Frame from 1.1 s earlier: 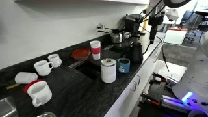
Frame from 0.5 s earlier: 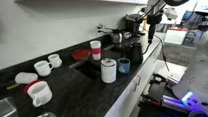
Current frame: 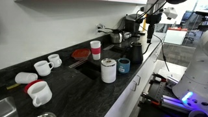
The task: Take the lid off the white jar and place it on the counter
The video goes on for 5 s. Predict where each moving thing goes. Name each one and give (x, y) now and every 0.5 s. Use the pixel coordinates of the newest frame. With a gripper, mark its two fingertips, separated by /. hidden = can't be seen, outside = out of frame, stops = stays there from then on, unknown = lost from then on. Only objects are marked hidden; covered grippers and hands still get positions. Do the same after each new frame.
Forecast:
gripper: (149, 37)/(148, 43) (136, 39)/(135, 44) (135, 39)/(134, 44) (124, 35)/(123, 39) (109, 41)/(109, 45) (109, 41)/(108, 45) (106, 44)/(110, 48) (106, 46)/(110, 49) (105, 47)/(111, 51) (104, 53)/(115, 56) (103, 53)/(114, 56)

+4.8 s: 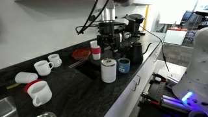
round white jar lid: (109, 62) (109, 62) (109, 62) (109, 62) (109, 62) (110, 62) (110, 62) (107, 61) (101, 56) (95, 52) (94, 63)
white jar: (109, 71) (109, 71) (109, 71) (109, 71) (109, 71) (109, 71) (110, 72) (109, 72) (107, 71) (104, 70) (104, 70)
gripper: (103, 53)/(114, 56) (104, 54)/(115, 58) (105, 57)/(116, 60) (106, 62)/(117, 64) (108, 61)/(119, 63) (109, 62)/(119, 63) (111, 63)/(116, 64) (106, 60)/(111, 61) (101, 55)/(105, 56) (97, 49)/(102, 51) (92, 67)/(100, 70)

